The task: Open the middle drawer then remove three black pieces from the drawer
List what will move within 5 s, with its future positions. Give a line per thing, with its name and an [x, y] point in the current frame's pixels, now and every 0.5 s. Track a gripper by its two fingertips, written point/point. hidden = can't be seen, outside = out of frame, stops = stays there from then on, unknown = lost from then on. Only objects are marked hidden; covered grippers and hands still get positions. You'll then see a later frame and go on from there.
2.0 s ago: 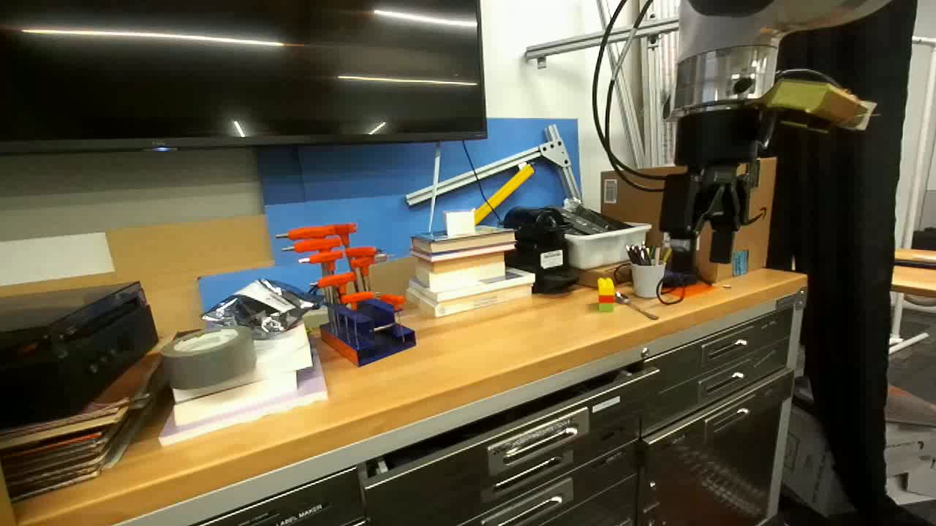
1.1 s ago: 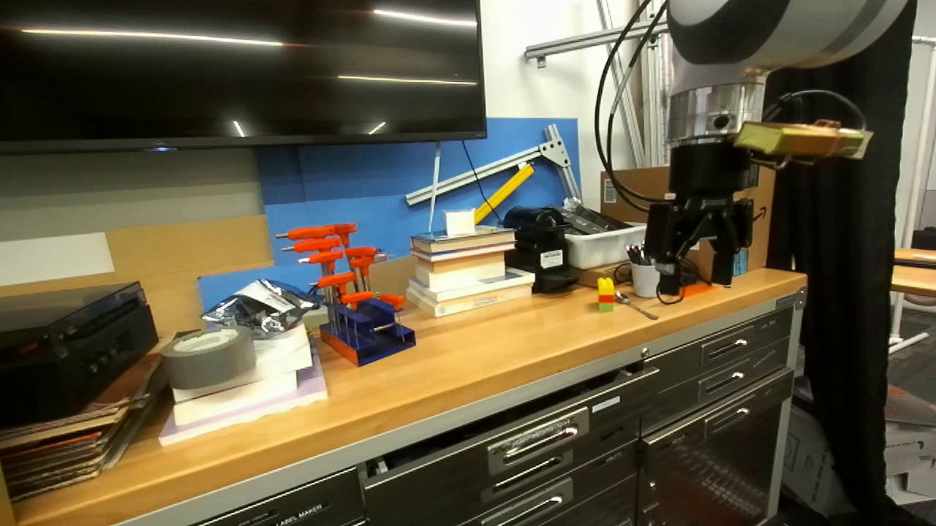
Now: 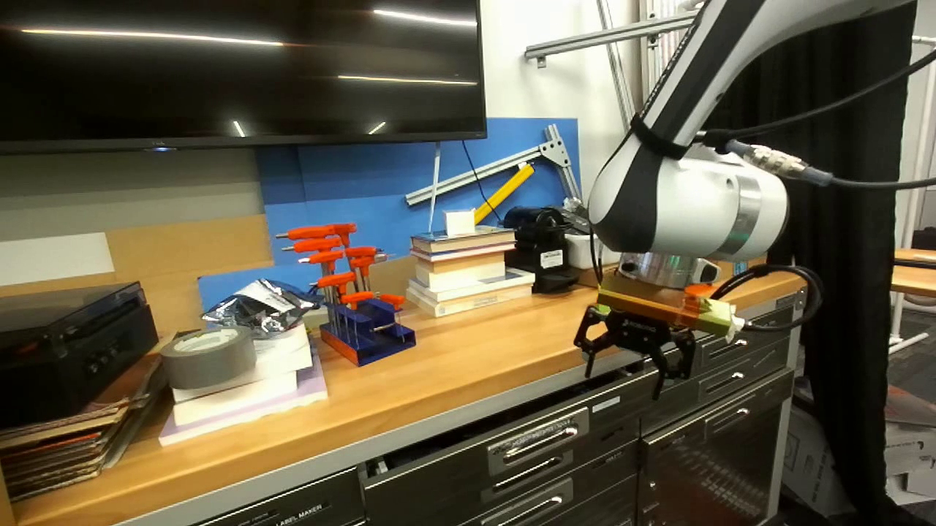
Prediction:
black metal drawer: [509, 443] [509, 443] [509, 443] [509, 443] [509, 443] [513, 449] [523, 462] [537, 474] [566, 482] [590, 487] [615, 492]
black plastic piece: hidden hidden hidden hidden hidden hidden [522, 475] [538, 494] hidden hidden hidden
black plastic piece: hidden hidden hidden hidden hidden hidden [525, 413] [537, 421] [564, 443] [586, 461] [607, 479]
black plastic piece: hidden hidden hidden hidden hidden hidden [526, 444] [539, 457] [569, 484] [590, 502] [611, 520]
gripper: [651, 395]/[590, 376] [620, 404]/[571, 371] [600, 408]/[562, 369] [603, 430]/[568, 389] [596, 440]/[564, 398] [626, 462]/[588, 423] [701, 472]/[648, 440] [762, 467]/[697, 453] [866, 481]/[786, 485] [798, 409]/[728, 422] [729, 372]/[663, 387]

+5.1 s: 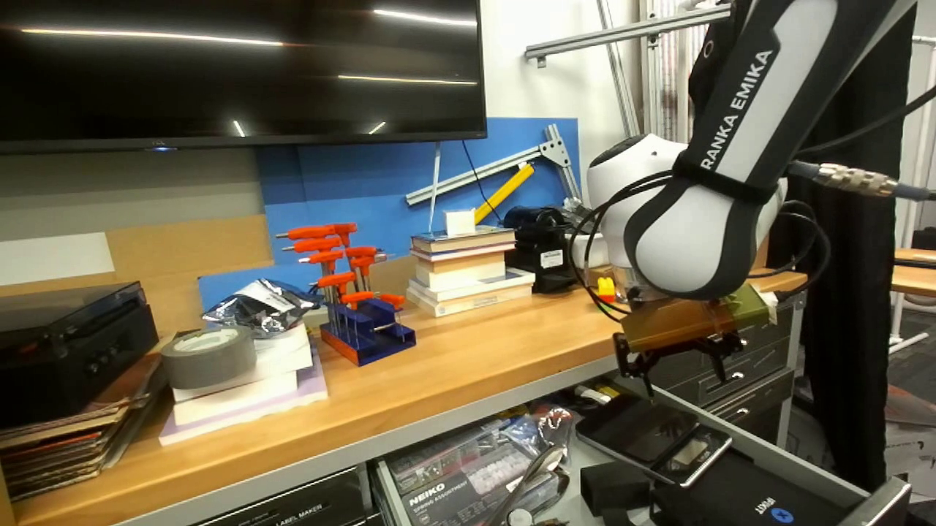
gripper: [716, 374]/[652, 389] [691, 403]/[631, 420] [705, 444]/[655, 469] [718, 468]/[675, 492] [709, 471]/[660, 491] [709, 464]/[658, 486] [715, 479]/[657, 498] outside [723, 525]/outside [714, 503]/outside [709, 502]/outside

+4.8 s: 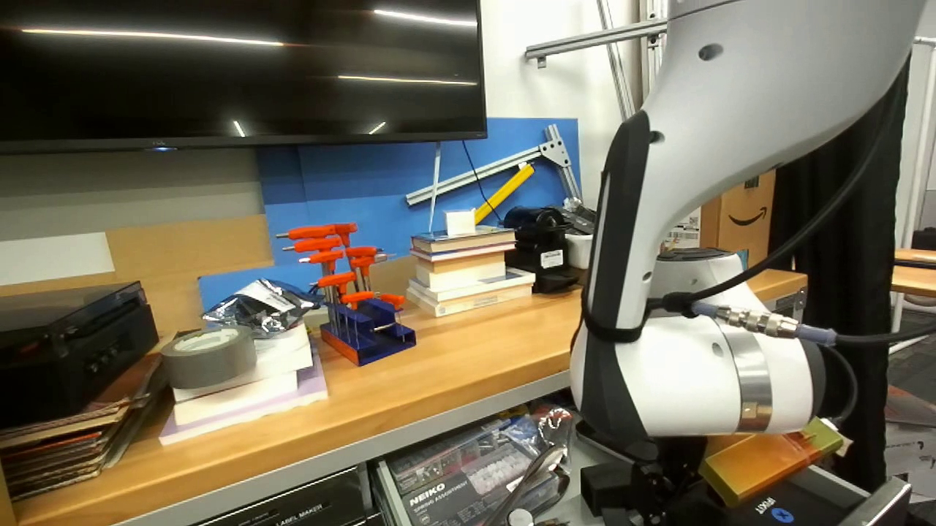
black plastic piece: hidden hidden hidden hidden [651, 470] [597, 385] [539, 323] [505, 322] [493, 328] stops
gripper: [712, 500]/outside [700, 508]/outside [689, 520]/outside [690, 516]/outside [661, 463]/[638, 475] [605, 379]/[583, 388] [547, 315]/[526, 321] [510, 327]/[491, 332] [498, 331]/[479, 337] [508, 323]/[474, 333] [519, 316]/[483, 328]

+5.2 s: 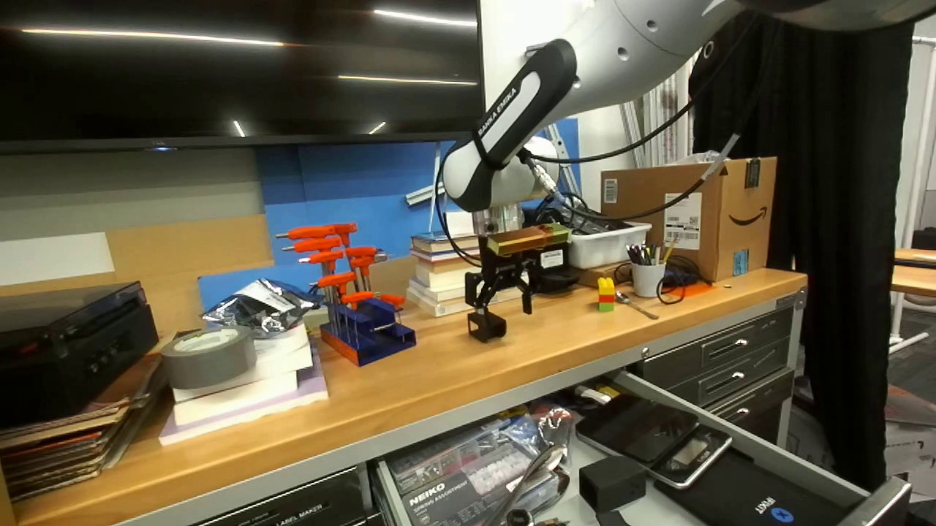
black plastic piece: [613, 484] [613, 484] [613, 484] [613, 484] [613, 484] [613, 484] [613, 486] [604, 459] [591, 422] [576, 348] [573, 318]
gripper: [527, 313]/[489, 325] [570, 327]/[523, 337] [622, 384]/[562, 387] [646, 442]/[584, 427] [634, 478]/[585, 444] [636, 506]/[599, 462] [632, 509]/[607, 478] [625, 505]/[604, 481] [614, 445]/[588, 431] [595, 352]/[568, 346] [591, 317]/[566, 316]

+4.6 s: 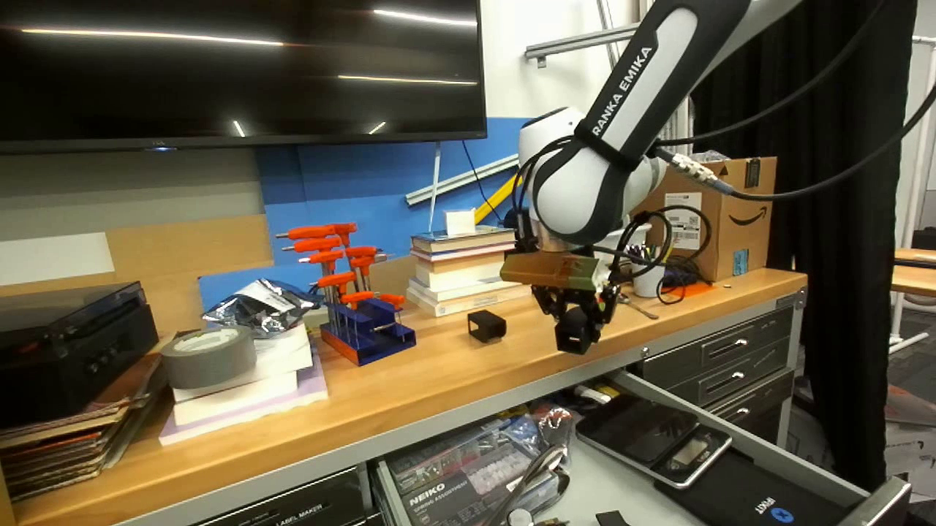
black plastic piece: [576, 333] [572, 315] [568, 308] stops
gripper: [595, 339]/[568, 335] [589, 315]/[565, 315] [581, 316]/[560, 317] [581, 310]/[553, 313] [583, 306]/[544, 312] [581, 303]/[539, 311] [617, 326]/[567, 339] [649, 388]/[592, 403] [666, 451]/[603, 464] [662, 495]/[593, 505] [659, 518]/outside

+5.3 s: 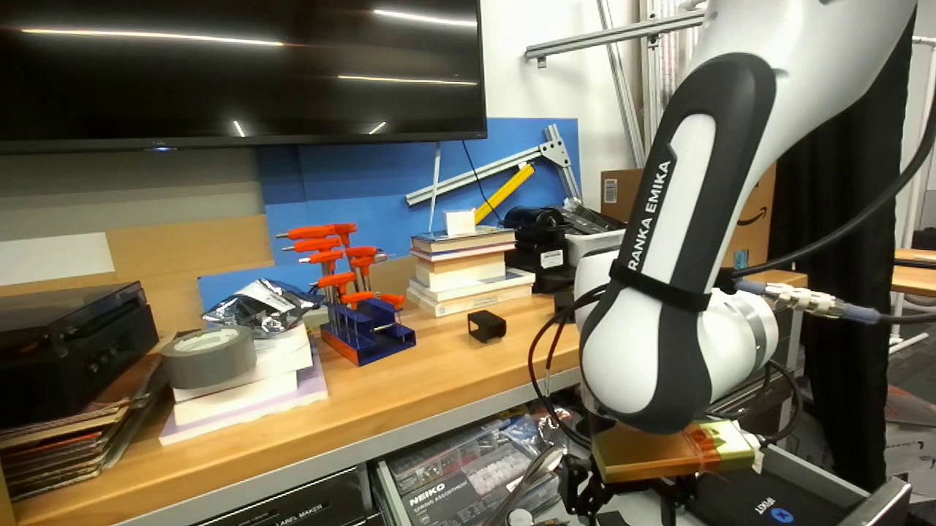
black plastic piece: [617, 525] [617, 525] [617, 525] [616, 516] [605, 479] [569, 380] [542, 335] [533, 329] stops
gripper: outside outside outside outside [624, 480]/[584, 487] [589, 371]/[554, 378] [556, 327]/[526, 334] [550, 329]/[523, 336] [552, 321]/[525, 328] [560, 313]/[521, 324] [562, 295]/[521, 306]

